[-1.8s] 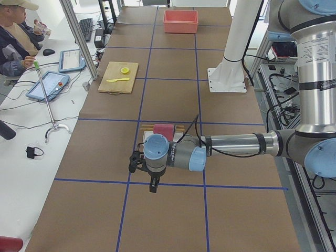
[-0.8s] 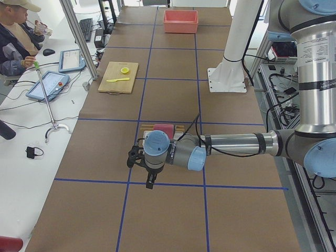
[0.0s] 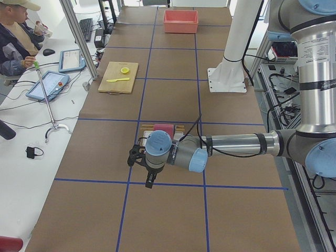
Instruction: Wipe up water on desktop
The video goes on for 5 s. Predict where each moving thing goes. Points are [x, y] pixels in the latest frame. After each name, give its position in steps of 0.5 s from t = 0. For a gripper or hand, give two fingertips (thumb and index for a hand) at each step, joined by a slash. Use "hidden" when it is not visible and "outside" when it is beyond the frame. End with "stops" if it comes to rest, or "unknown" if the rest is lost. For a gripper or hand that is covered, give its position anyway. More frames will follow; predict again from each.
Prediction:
pink cloth: [164, 133] [164, 133] [164, 133] [164, 133] [164, 133] [164, 133] [164, 133] [163, 129] [159, 111] [156, 92] [156, 72]
clear plastic cup with straw: [45, 30] [46, 29] [47, 29] [48, 28] [47, 20] [46, 14] [45, 16] [44, 19] [46, 20] [49, 20] [59, 18]
hand on the right: [37, 23]/[46, 27] [39, 23]/[47, 26] [40, 23]/[48, 26] [41, 23]/[48, 26] [41, 18]/[47, 19] [41, 15]/[47, 14] [39, 15]/[45, 14] [38, 15]/[45, 15] [39, 17]/[46, 17] [43, 17]/[50, 18] [53, 14]/[59, 18]
robot's left gripper: [150, 183]/[156, 165] [149, 179]/[156, 161] [151, 163]/[156, 145] [153, 140]/[156, 124] [158, 135]/[159, 120] [162, 137]/[163, 123] [163, 133]/[164, 126] [164, 127]/[164, 127] [165, 111]/[165, 111] [156, 81]/[156, 81] [154, 58]/[154, 58]
robot's right gripper: [171, 7]/[170, 3] [170, 7]/[170, 3] [170, 7]/[170, 4] [170, 8]/[170, 5] [171, 9]/[170, 6] [172, 9]/[171, 7] [172, 10]/[171, 8] [172, 10]/[171, 8] [172, 10]/[170, 7] [171, 16]/[167, 13] [166, 25]/[163, 24]

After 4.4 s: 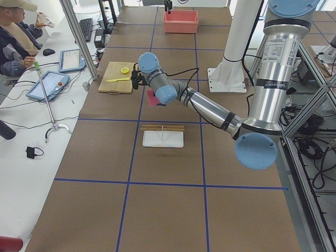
pink cloth: [156, 98] [156, 77] [155, 58] [158, 56] [160, 55] [162, 53] [165, 52] [167, 52] stops
clear plastic cup with straw: [47, 20] [56, 19] [66, 17] [66, 17] [66, 17] [66, 17] [66, 17] [66, 17] [66, 17] [66, 17] [55, 22]
hand on the left: [34, 58]/[35, 60] [34, 58]/[35, 60] [34, 58]/[35, 60] [33, 58]/[35, 60] [33, 57]/[35, 60] [33, 57]/[35, 60] [33, 58]/[35, 60] [33, 58]/[35, 60] [34, 58]/[36, 61] [34, 58]/[37, 61] [32, 51]/[35, 54]
hand on the right: [40, 17]/[47, 18] [51, 14]/[57, 18] [61, 12]/[66, 19] [54, 24]/[58, 28] [46, 35]/[50, 38] [39, 47]/[42, 48] [38, 47]/[40, 49] [39, 45]/[42, 46] [49, 34]/[50, 31] [59, 23]/[59, 17] [49, 21]/[52, 18]
robot's left gripper: [158, 90]/[158, 90] [155, 62]/[155, 62] [156, 49]/[156, 49] [157, 46]/[157, 46] [159, 47]/[159, 47] [162, 46]/[162, 46] [164, 45]/[164, 45] [168, 44]/[167, 44] [168, 44]/[168, 44] [168, 43]/[168, 43] [166, 43]/[164, 37]
robot's right gripper: [171, 14]/[168, 11] [167, 23]/[164, 21] [167, 31]/[163, 30] [171, 38]/[166, 37] [177, 47]/[171, 45] [179, 51]/[173, 48] [177, 50]/[171, 46] [175, 51]/[169, 46] [173, 51]/[169, 48] [171, 50]/[171, 50] [170, 48]/[170, 48]

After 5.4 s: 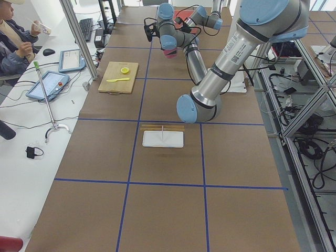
pink cloth: [170, 51] hidden hidden hidden [175, 51] [176, 54] [177, 57] [176, 55] [175, 52] [174, 50] [174, 49]
clear plastic cup with straw: [43, 28] [36, 31] [34, 32] stops
hand on the left: [29, 44]/[32, 46] [24, 31]/[27, 32] [23, 29]/[26, 30] [23, 29]/[26, 30] [23, 29]/[26, 30] [22, 29]/[25, 30] [22, 28]/[25, 30] [22, 28]/[25, 29] [23, 29]/[25, 30] stops
hand on the right: [36, 24]/[41, 24] [30, 31]/[34, 29] [29, 33]/[33, 30] stops
robot's left gripper: [162, 49]/[158, 37] [153, 62]/[150, 49] [150, 70]/[148, 57] [146, 78]/[145, 64] [142, 86]/[141, 72] [138, 98]/[139, 84] [135, 107]/[137, 92] [135, 113]/[137, 98] stops
robot's right gripper: [171, 47]/[171, 47] [174, 48]/[174, 48] [176, 55]/[176, 55] [179, 63]/[178, 62] [176, 53]/[175, 53] [175, 44]/[175, 44] [178, 55]/[178, 54] [176, 56]/[176, 55] [177, 44]/[177, 43] [175, 46]/[174, 46] [173, 60]/[173, 60]

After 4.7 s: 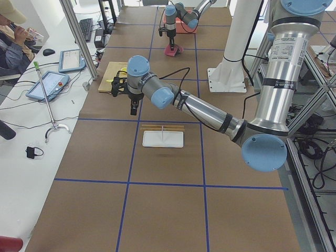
pink cloth: [174, 50] [174, 48] [173, 47] [173, 38] [172, 27] [174, 20] [178, 16] [181, 12] [181, 17] [181, 22] [181, 22]
clear plastic cup with straw: [35, 34] [35, 35] [36, 36] [41, 33] [48, 28] [54, 26] [58, 26] [62, 26] stops
hand on the left: [24, 29]/[27, 30] [24, 30]/[28, 31] [25, 31]/[29, 31] [26, 40]/[30, 41] [28, 52]/[30, 54] [29, 58]/[31, 60] [29, 57]/[32, 60] [30, 57]/[33, 60] [33, 59]/[36, 61] [34, 60]/[37, 61] [27, 55]/[31, 57]
hand on the right: [29, 34]/[34, 31] [29, 34]/[34, 32] [30, 35]/[35, 32] [36, 31]/[41, 29] [44, 27]/[48, 23] [47, 27]/[51, 25] [44, 34]/[48, 34] [42, 41]/[45, 43] [41, 44]/[44, 45] stops
robot's left gripper: [134, 113]/[136, 98] [134, 114]/[136, 99] [134, 116]/[137, 101] [133, 117]/[136, 101] [134, 119]/[137, 104] [136, 122]/[139, 106] [136, 121]/[139, 105] [136, 120]/[139, 104] [137, 121]/[140, 105] [139, 146]/[145, 129] [154, 183]/[160, 165]
robot's right gripper: [174, 51]/[174, 51] [172, 60]/[172, 60] [173, 49]/[173, 48] [175, 40]/[175, 40] [173, 28]/[173, 27] [176, 13]/[176, 13] [181, 9]/[181, 9] [184, 9]/[183, 9] [184, 10]/[182, 6] [178, 11]/[176, 6] [177, 8]/[175, 4]

